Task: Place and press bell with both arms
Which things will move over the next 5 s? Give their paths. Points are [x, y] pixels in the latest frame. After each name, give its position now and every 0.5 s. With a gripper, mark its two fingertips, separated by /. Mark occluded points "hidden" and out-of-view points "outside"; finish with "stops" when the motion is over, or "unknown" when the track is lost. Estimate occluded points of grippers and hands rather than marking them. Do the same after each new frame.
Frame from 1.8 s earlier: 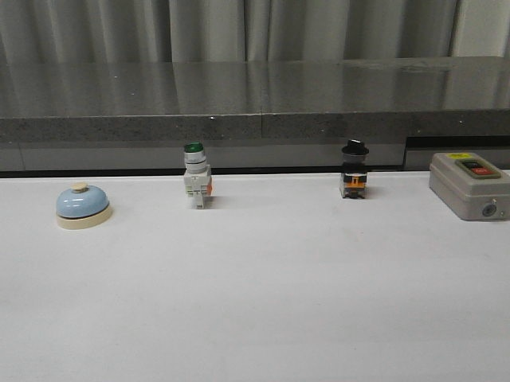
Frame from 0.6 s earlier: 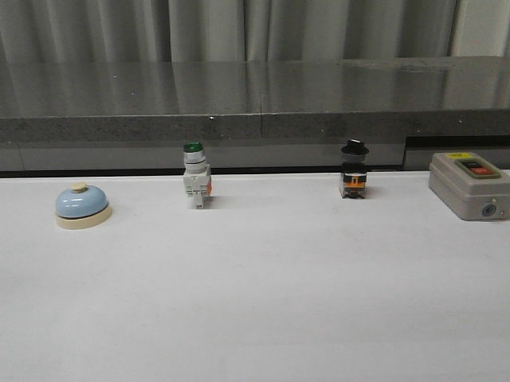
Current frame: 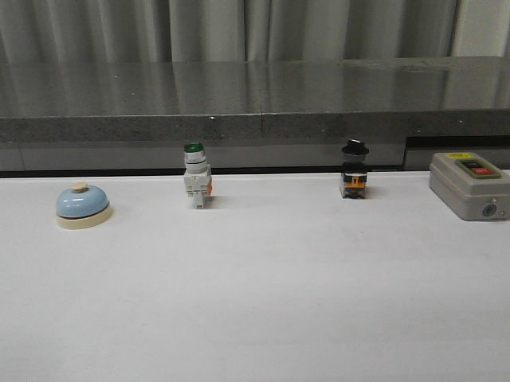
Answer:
blue bell with cream base: [83, 207] [83, 207] [83, 207] [83, 207] [82, 207] [79, 202] [141, 176] [236, 208] [270, 245] stops
robot's left gripper: outside outside outside/[20, 76] [45, 141]/[96, 147] [59, 202]/[107, 209] [66, 214]/[100, 219] [118, 152]/[152, 160] [239, 214]/[273, 232] [257, 248]/[292, 270] [252, 244]/[298, 273] [214, 98]/[264, 109]

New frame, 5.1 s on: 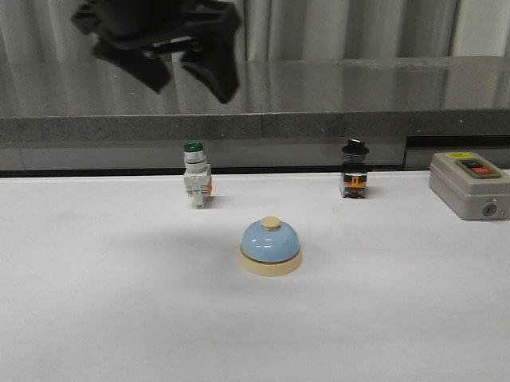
robot's left gripper: [172, 87]/[221, 96] outside outside stops

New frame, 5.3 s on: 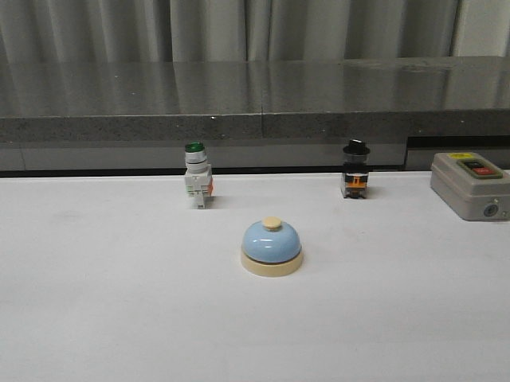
robot's right gripper: outside outside [342, 153]/[342, 153] [273, 190]/[273, 190] [275, 221]/[275, 221] [286, 161]/[286, 161] [463, 61]/[463, 61] outside stops

